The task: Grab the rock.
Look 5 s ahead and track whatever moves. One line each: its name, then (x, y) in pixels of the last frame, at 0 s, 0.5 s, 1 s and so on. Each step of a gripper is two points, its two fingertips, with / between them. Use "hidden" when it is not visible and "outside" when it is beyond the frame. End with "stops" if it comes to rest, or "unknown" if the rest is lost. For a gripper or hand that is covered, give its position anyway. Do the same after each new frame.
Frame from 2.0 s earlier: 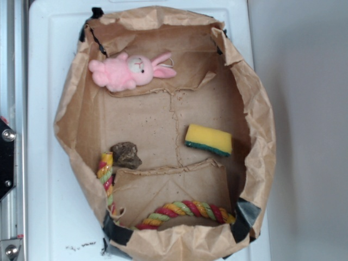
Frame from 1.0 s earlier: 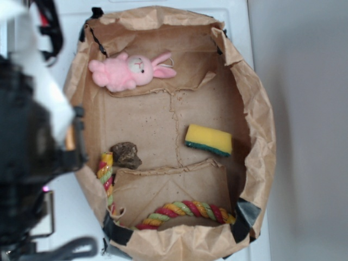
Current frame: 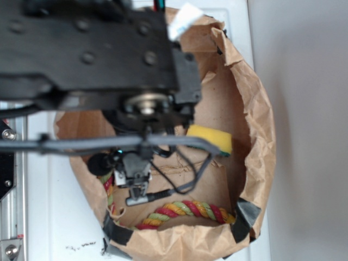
black robot gripper: (141, 103)/(146, 150) (145, 108)/(152, 153) (146, 114)/(152, 158) (135, 123)/(142, 163) (137, 126)/(142, 165) (136, 130)/(139, 164) (136, 133)/(136, 163) (127, 133)/(127, 156) (119, 130)/(119, 150) (111, 127)/(112, 150) (122, 117)/(127, 150)

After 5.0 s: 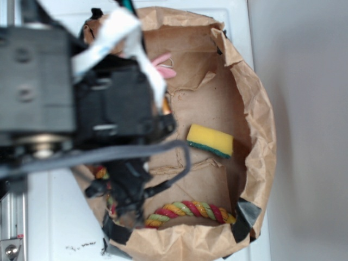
black robot gripper: (122, 117)/(127, 150) (139, 103)/(146, 147) (142, 105)/(149, 150) (144, 112)/(151, 157) (144, 115)/(148, 158) (144, 119)/(145, 159) (144, 121)/(144, 160) (143, 126)/(142, 159) (144, 136)/(141, 160) (143, 143)/(140, 162) (134, 140)/(131, 159)

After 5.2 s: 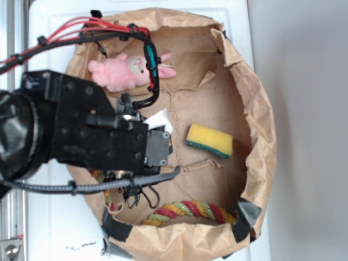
black robot gripper: (129, 139)/(127, 158) (118, 125)/(120, 154) (104, 115)/(110, 154) (103, 115)/(108, 157) (111, 115)/(116, 157) (118, 118)/(122, 158) (123, 129)/(121, 161) (121, 134)/(119, 159) (116, 133)/(114, 157) (126, 124)/(129, 149) (132, 119)/(138, 144)

